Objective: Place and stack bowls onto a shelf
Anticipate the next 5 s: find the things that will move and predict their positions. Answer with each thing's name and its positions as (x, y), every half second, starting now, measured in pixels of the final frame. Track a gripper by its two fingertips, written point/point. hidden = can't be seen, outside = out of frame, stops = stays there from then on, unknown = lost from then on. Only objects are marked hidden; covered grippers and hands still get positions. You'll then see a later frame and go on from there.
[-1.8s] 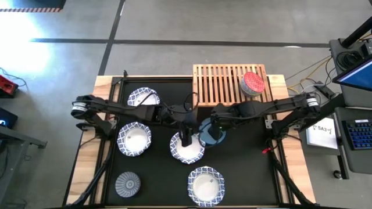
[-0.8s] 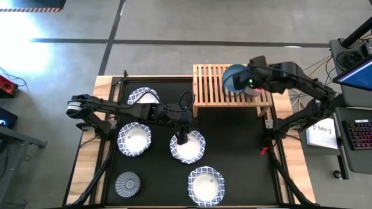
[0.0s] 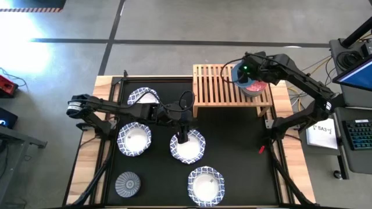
blue and orange bowl: (245, 74) (248, 74) (250, 77) (251, 79) (253, 81) stops
striped bowl with pink outside: (128, 185) (128, 185) (128, 185) (128, 185) (128, 185) (128, 185) (128, 185) hidden hidden hidden (136, 181)
left gripper: (198, 128)/(195, 120) (197, 128)/(195, 120) (196, 128)/(194, 120) (196, 128)/(194, 120) (196, 128)/(194, 120) (193, 129)/(192, 120) (181, 139)/(182, 130) (156, 163)/(161, 155) (132, 186)/(141, 179) (128, 193)/(134, 187) (136, 191)/(139, 187)
right gripper: (254, 78)/(257, 80) (257, 77)/(260, 78) (259, 79)/(262, 81) (261, 80)/(264, 82) (261, 80)/(265, 82) (261, 77)/(268, 80) (258, 79)/(267, 82) (253, 87)/(261, 92) (248, 95)/(256, 102) (247, 100)/(255, 107) (247, 105)/(255, 111)

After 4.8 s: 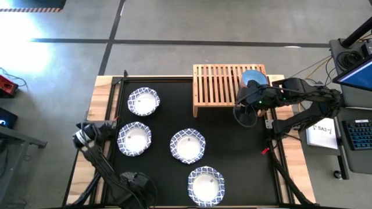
striped bowl with pink outside: (128, 185) (145, 177) (163, 169) (189, 156) (207, 167) (218, 171) (222, 168) (223, 167) (223, 167) (223, 164) (221, 162)
left gripper: (129, 194)/(133, 190) (143, 186)/(146, 183) (158, 178)/(160, 176) (181, 163)/(183, 161) (197, 171)/(198, 169) (206, 174)/(208, 171) (209, 171)/(211, 169) (210, 170)/(212, 167) (210, 170)/(212, 167) (210, 168)/(212, 165) (209, 164)/(211, 163)
right gripper: (247, 103)/(256, 110) (246, 107)/(255, 113) (246, 110)/(254, 117) (244, 121)/(252, 129) (235, 143)/(241, 148) (232, 155)/(238, 161) (232, 159)/(239, 167) (231, 162)/(238, 171) (231, 163)/(237, 172) (230, 162)/(236, 171) (229, 160)/(232, 169)

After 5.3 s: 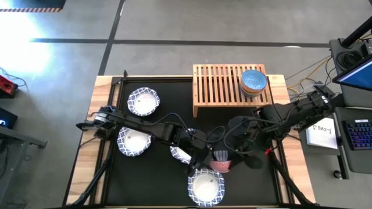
striped bowl with pink outside: (220, 160) (221, 159) (221, 151) (221, 146) (224, 133) (237, 102) (250, 81) (253, 79) stops
left gripper: (208, 163)/(211, 161) (209, 160)/(212, 159) (208, 155)/(215, 149) (207, 153)/(214, 143) (207, 149)/(213, 137) (205, 144)/(210, 132) (203, 143)/(207, 130) (201, 143)/(206, 130) stops
right gripper: (228, 160)/(230, 169) (228, 161)/(228, 167) (227, 156)/(227, 160) (227, 150)/(228, 154) (230, 138)/(231, 141) (243, 108)/(245, 111) (256, 87)/(259, 88) (260, 82)/(263, 84) (261, 81)/(264, 83) stops

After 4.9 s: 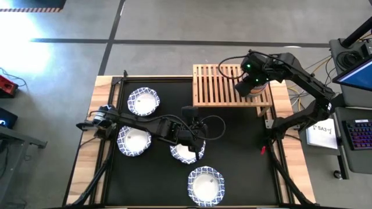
left gripper: (200, 144)/(205, 131) (199, 145)/(204, 132) (199, 145)/(204, 132) (197, 145)/(202, 132) (182, 155)/(188, 143) (179, 159)/(185, 148) (179, 161)/(185, 151) (180, 163)/(185, 154) (180, 162)/(184, 156) (181, 160)/(183, 157) (184, 160)/(186, 157)
right gripper: (262, 80)/(265, 82) (261, 80)/(267, 82) (261, 77)/(270, 80) (260, 77)/(269, 80) (253, 89)/(262, 94) (248, 98)/(257, 104) (243, 106)/(252, 112) (239, 114)/(248, 121) stops

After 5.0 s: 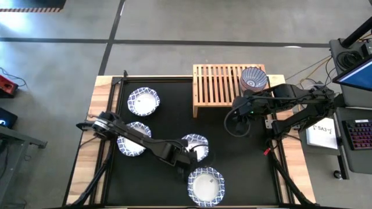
white dish with blue patterned rim: (192, 149) (202, 120) (206, 104) (210, 88) (213, 80) stops
left gripper: (184, 160)/(186, 157) (194, 135)/(196, 132) (198, 119)/(200, 116) (202, 102)/(204, 99) (204, 93)/(207, 90) (204, 95)/(208, 90) (201, 109)/(206, 101) (198, 141)/(202, 134) (191, 171)/(199, 170) (192, 172)/(199, 176) (194, 171)/(199, 175)

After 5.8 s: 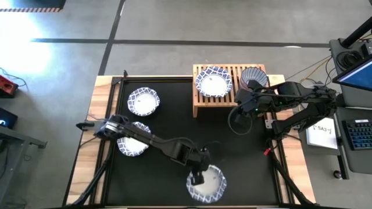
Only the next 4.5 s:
white dish with blue patterned rim: (206, 183) (210, 154) (214, 128) (217, 118) (225, 119) (225, 118) (223, 101) (220, 86) (216, 82) (214, 78)
left gripper: (196, 170)/(199, 172) (199, 143)/(201, 146) (202, 119)/(204, 121) (203, 111)/(206, 113) (209, 111)/(212, 114) (207, 110)/(213, 113) (199, 108)/(207, 108) (192, 109)/(202, 107) (191, 113)/(201, 112) (191, 117)/(201, 116)
right gripper: (239, 109)/(248, 115) (239, 109)/(248, 116) (239, 110)/(248, 116) (237, 110)/(246, 114) (236, 114)/(243, 110) (237, 113)/(241, 111) (236, 97)/(239, 95) (233, 81)/(236, 80) (230, 75)/(233, 74) (227, 71)/(230, 69)

